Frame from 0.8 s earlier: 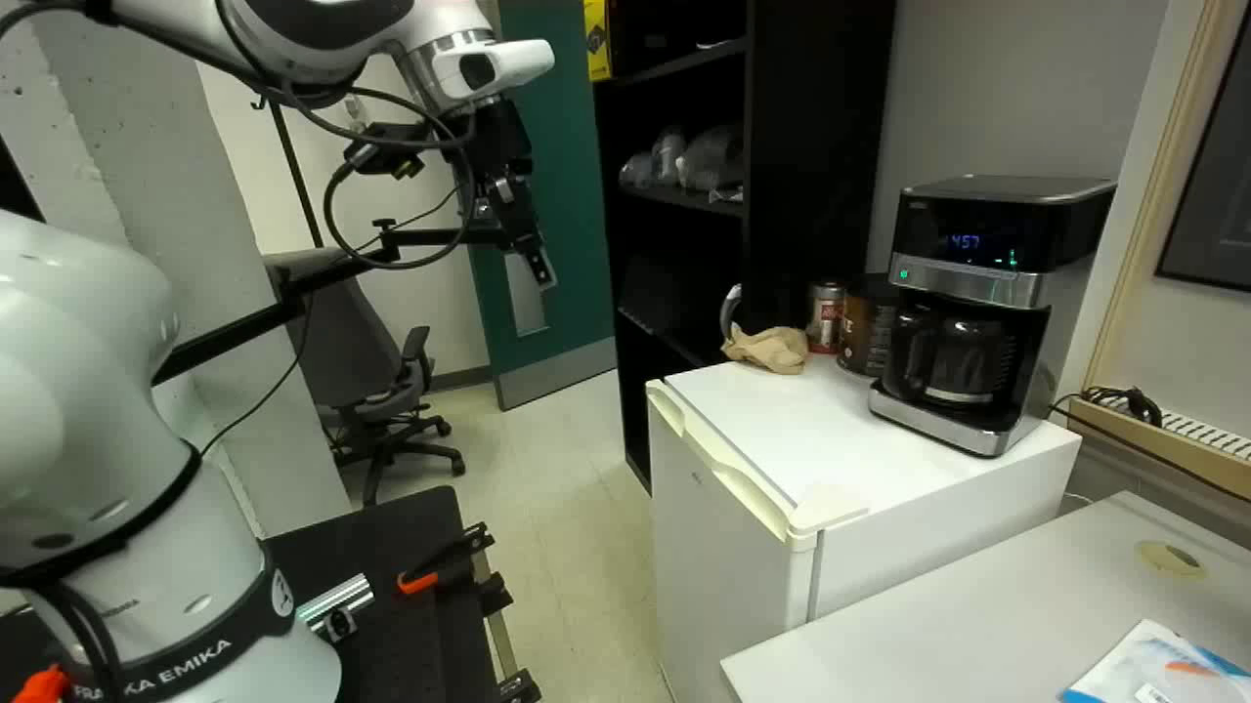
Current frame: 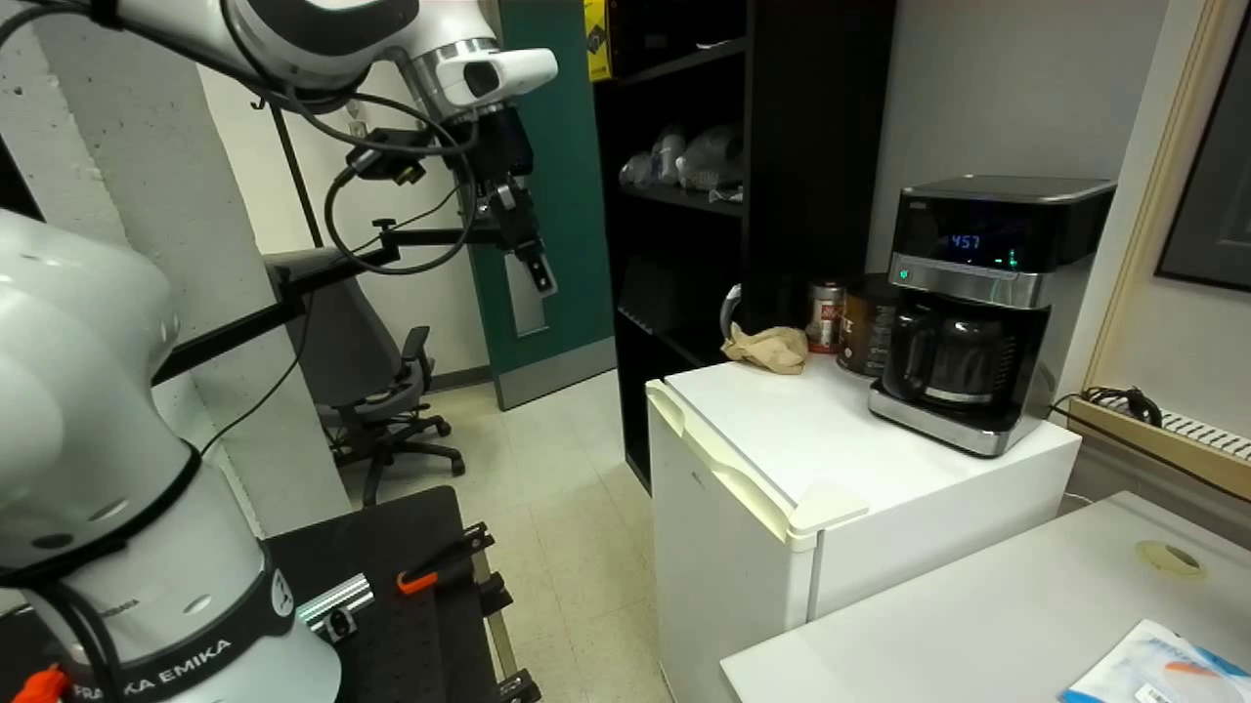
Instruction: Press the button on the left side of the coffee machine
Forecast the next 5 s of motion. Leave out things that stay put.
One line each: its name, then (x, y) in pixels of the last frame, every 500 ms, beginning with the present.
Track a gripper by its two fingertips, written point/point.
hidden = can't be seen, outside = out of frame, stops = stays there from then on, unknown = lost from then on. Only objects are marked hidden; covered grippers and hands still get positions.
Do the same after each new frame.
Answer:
gripper: (552, 292)/(548, 275) (613, 279)/(587, 280) (709, 277)/(671, 284) (769, 277)/(755, 280) (809, 259)/(808, 259) (847, 244)/(846, 245) (870, 276)/(869, 276) (883, 294)/(882, 294) (892, 287)/(891, 287) (906, 281)/(905, 282) (904, 283)/(903, 283)

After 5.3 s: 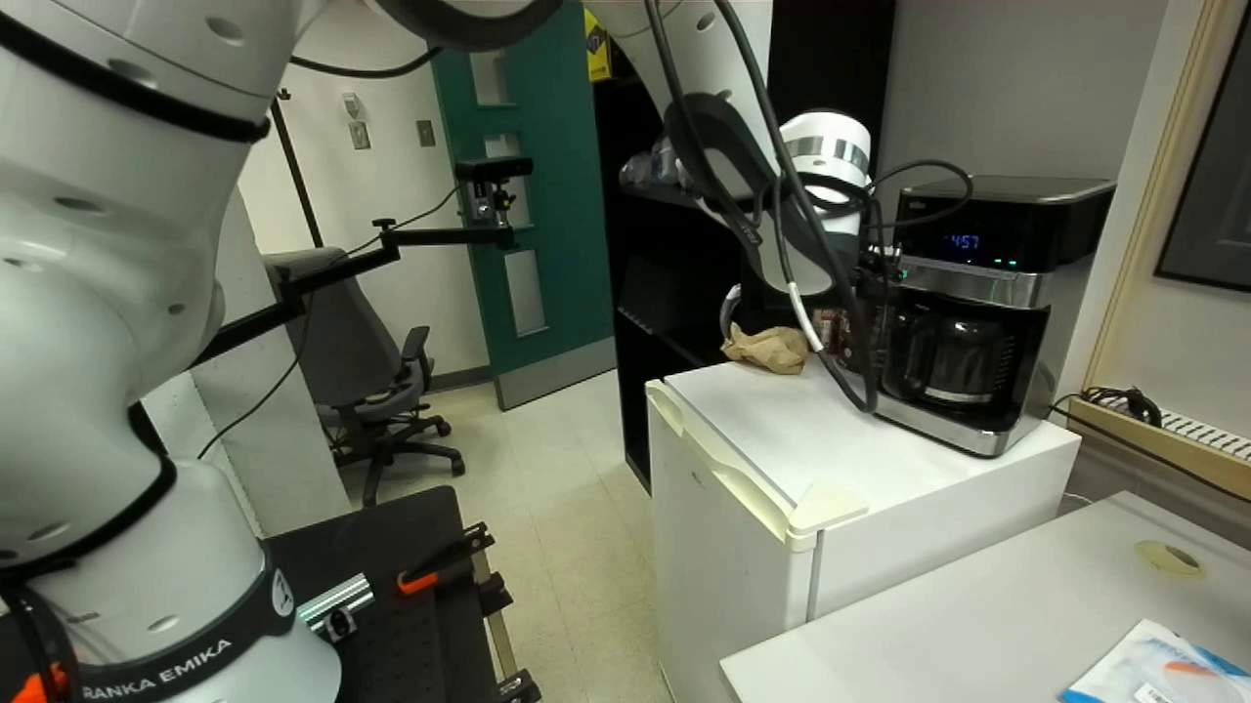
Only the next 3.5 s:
gripper: (899, 279)/(898, 279) (898, 278)/(897, 278) (899, 280)/(898, 280) (899, 280)/(899, 280) (910, 277)/(909, 277) (913, 283)/(913, 283) (876, 292)/(875, 292) (816, 270)/(815, 270)

